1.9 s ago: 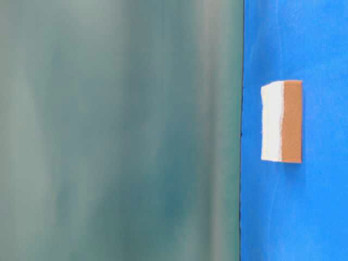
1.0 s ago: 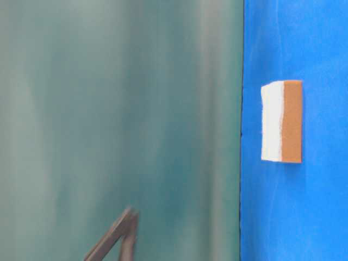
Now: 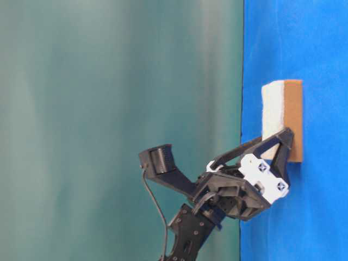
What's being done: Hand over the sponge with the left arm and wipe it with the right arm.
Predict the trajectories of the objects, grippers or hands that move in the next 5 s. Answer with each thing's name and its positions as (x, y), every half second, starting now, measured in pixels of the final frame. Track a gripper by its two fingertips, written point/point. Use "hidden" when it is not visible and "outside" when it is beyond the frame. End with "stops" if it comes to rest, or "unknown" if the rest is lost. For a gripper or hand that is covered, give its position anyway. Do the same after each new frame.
white and brown sponge: (282, 121) (280, 126) (267, 130) (205, 126) (213, 127) (213, 127) (214, 127) (217, 128) (221, 129) (219, 129) (216, 127)
left gripper: (291, 130)/(277, 133) (287, 137)/(278, 137) (271, 141)/(266, 141) (209, 140)/(205, 139) (219, 145)/(213, 142) (219, 145)/(213, 142) (219, 145)/(214, 142) (220, 146)/(215, 143) (221, 146)/(215, 143) (218, 144)/(213, 142) (197, 173)/(180, 162)
right gripper: outside outside outside outside outside (111, 8)/(105, 11) (152, 59)/(145, 64) (200, 101)/(191, 103) (234, 119)/(224, 116) (228, 117)/(224, 115) (223, 114)/(219, 113)

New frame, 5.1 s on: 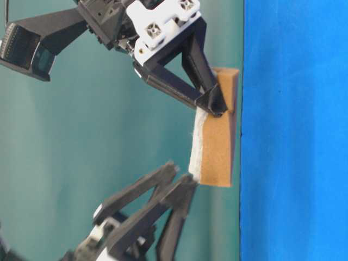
white and brown sponge: (216, 127) (251, 124) (336, 121) (325, 119) (312, 118) (299, 116) (347, 120) (339, 114) (297, 105) (327, 110) (345, 125)
left gripper: (194, 178)/(175, 165) (174, 199)/(156, 183) (176, 203)/(159, 186) stops
right gripper: (222, 114)/(218, 113) (256, 111)/(251, 110) (346, 109)/(341, 108) (336, 108)/(331, 107) (325, 107)/(319, 106) (314, 105)/(308, 104) (347, 96)/(347, 96) (340, 96)/(340, 96) (301, 95)/(297, 95) (335, 99)/(329, 98) (347, 94)/(346, 94)

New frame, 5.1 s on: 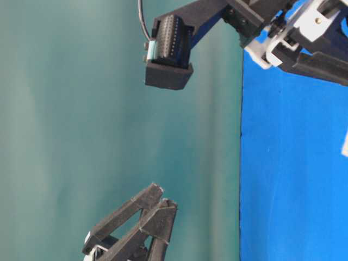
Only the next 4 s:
white and brown sponge: (347, 128) (341, 111) (317, 109) (318, 110) (320, 111) stops
left gripper: (176, 203)/(159, 186) (176, 203)/(159, 186) (176, 204)/(159, 186) (176, 204)/(159, 186) (176, 204)/(159, 186) (176, 204)/(159, 186) (176, 204)/(159, 186) (158, 223)/(145, 202) (127, 256)/(120, 228)
right gripper: (347, 92)/(347, 92) (342, 94)/(341, 95) (319, 98)/(313, 98) (319, 100)/(312, 99) (310, 97)/(292, 99) (280, 92)/(257, 96) (197, 80)/(183, 85) (175, 58)/(164, 66) (149, 26)/(141, 38)

